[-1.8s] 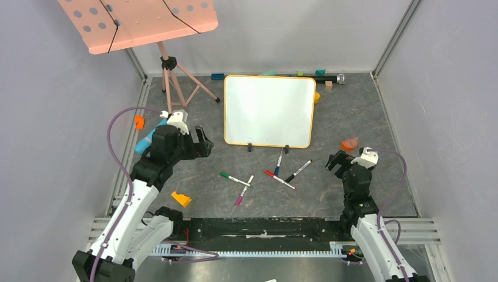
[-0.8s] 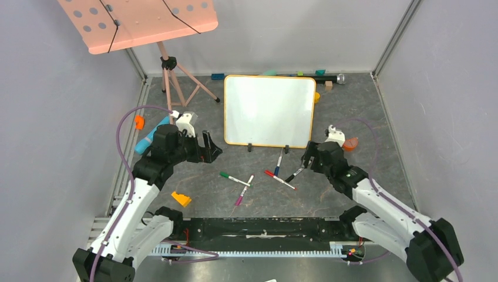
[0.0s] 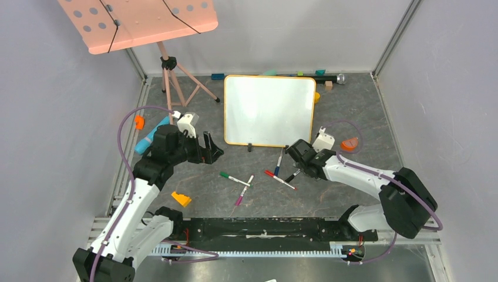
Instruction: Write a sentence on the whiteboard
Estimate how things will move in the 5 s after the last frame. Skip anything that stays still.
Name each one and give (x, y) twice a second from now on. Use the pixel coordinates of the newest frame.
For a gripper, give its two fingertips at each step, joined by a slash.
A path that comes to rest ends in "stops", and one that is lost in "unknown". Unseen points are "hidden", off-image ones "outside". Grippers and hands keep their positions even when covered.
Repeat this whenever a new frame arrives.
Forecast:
black marker with white barrel: (300, 169) (306, 171) (306, 171) (307, 171) (308, 170) (305, 160) (299, 147) (296, 143) (295, 141) (291, 147) (276, 163)
black marker cap: (289, 178) (297, 183) (298, 183) (299, 184) (301, 184) (298, 176) (294, 165) (292, 160) (291, 158) (284, 164) (262, 175)
robot's left gripper: (204, 149)/(222, 151) (206, 150)/(224, 152) (215, 151)/(231, 155) (212, 151)/(229, 155) (213, 152)/(229, 156) (226, 157)/(241, 159) (263, 158)/(275, 163) (280, 162)/(289, 165) (288, 161)/(293, 162) (290, 166)/(290, 166) (258, 179)/(258, 179)
robot's right gripper: (301, 163)/(315, 169) (307, 167)/(308, 168) (310, 159)/(322, 166) (304, 160)/(316, 165) (309, 164)/(314, 167) (312, 156)/(312, 156) (302, 137)/(302, 137) (295, 134)/(295, 134) (296, 134)/(296, 134) (287, 137)/(303, 140) (273, 154)/(286, 143)

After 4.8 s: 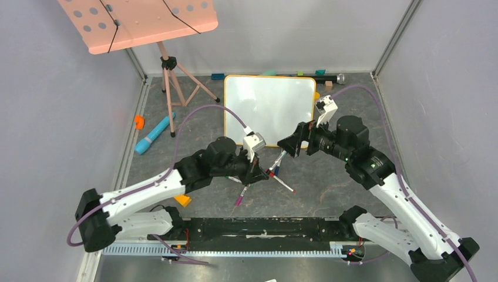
black marker with white barrel: (279, 160) (269, 171) (270, 171) (271, 171) (271, 171) (274, 167) (289, 156) (300, 148) (306, 141) (314, 129) (332, 117)
black marker cap: (266, 174) (252, 178) (253, 175) (254, 174) (254, 174) (251, 173) hidden hidden hidden hidden (205, 164)
robot's left gripper: (267, 176)/(267, 176) (252, 180)/(252, 180) (252, 177)/(252, 177) (253, 176)/(253, 176) (252, 176)/(252, 176) (252, 172)/(252, 172) (228, 162)/(228, 162) (207, 160)/(207, 160) (205, 166)/(205, 166) (196, 170)/(211, 158) (202, 139)/(217, 129)
robot's right gripper: (278, 143)/(295, 135) (268, 165)/(277, 154) (265, 171)/(271, 165) (263, 173)/(267, 169) (263, 174)/(264, 173) (266, 169)/(267, 169) (287, 156)/(288, 155) (295, 146)/(296, 145) (302, 141)/(303, 141) (308, 126)/(310, 126) (333, 113)/(334, 113)

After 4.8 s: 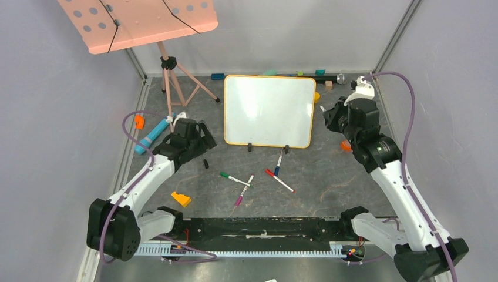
yellow-framed whiteboard: (269, 111) (269, 111) (269, 111) (269, 111) (269, 113) (271, 121) (271, 127) stops
black marker with white barrel: (329, 117) (338, 117) (332, 115) (324, 111) (324, 114) (326, 123) (329, 127) (334, 128) (338, 130) (339, 134) (340, 135)
robot's left gripper: (197, 152)/(215, 142) (212, 120)/(223, 115) (220, 113)/(230, 112) (231, 111)/(233, 112) (233, 114)/(234, 115) (234, 123)/(234, 123) (236, 136)/(237, 137) (233, 139)/(239, 142) (229, 137)/(238, 142) (227, 139)/(238, 146) (229, 130)/(238, 139)
robot's right gripper: (326, 113)/(328, 113) (335, 114)/(336, 114) (326, 111)/(327, 112) (314, 111)/(315, 112) (313, 114)/(314, 114) (315, 124)/(316, 124) (320, 128)/(321, 128) (329, 128)/(331, 129) (335, 126)/(336, 126) (335, 131)/(337, 132) (336, 133)/(337, 133)

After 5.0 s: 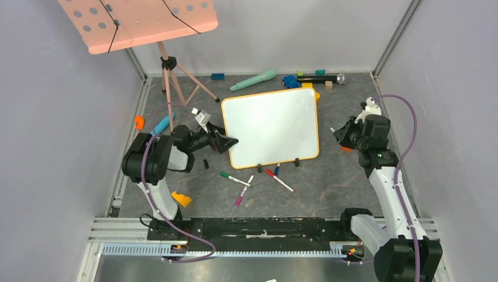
black marker with white barrel: (340, 136) (340, 134) (339, 131) (339, 129) (339, 128) (339, 128) (339, 128) (339, 129) (340, 137) (340, 146) (334, 151)
robot's left gripper: (228, 130)/(237, 139) (228, 126)/(234, 133) (222, 125)/(229, 131) (227, 127)/(231, 132) (228, 127)/(231, 132) (232, 129)/(233, 134) (234, 130)/(235, 135) (238, 135)/(238, 141) (239, 130)/(238, 136) (239, 137)/(239, 142) (240, 140)/(240, 144)
robot's right gripper: (336, 133)/(337, 133) (336, 131)/(337, 132) (336, 128)/(337, 128) (336, 125)/(337, 125) (336, 125)/(337, 126) (336, 126)/(337, 126) (336, 125)/(337, 126) (336, 125)/(338, 126) (335, 128)/(336, 129) (334, 146)/(336, 147) (326, 152)/(327, 153)

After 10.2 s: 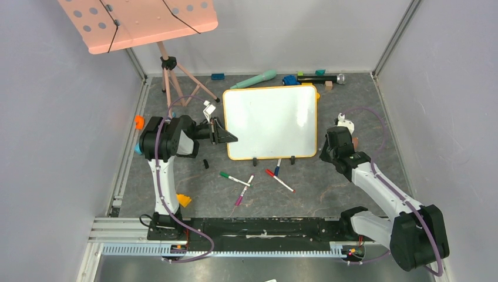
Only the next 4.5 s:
black marker with white barrel: (328, 154) (327, 155) (329, 154) (336, 150) (338, 153) (337, 155) (335, 155) (334, 152) (333, 149) (330, 144)
robot's right gripper: (322, 152)/(324, 152) (321, 153)/(322, 154) (323, 151)/(325, 151) (332, 146)/(333, 146) (334, 150)/(335, 150) (333, 152)/(334, 152) (330, 152)/(332, 152) (329, 149)/(331, 150) (329, 146)/(330, 146) (326, 140)/(328, 140)

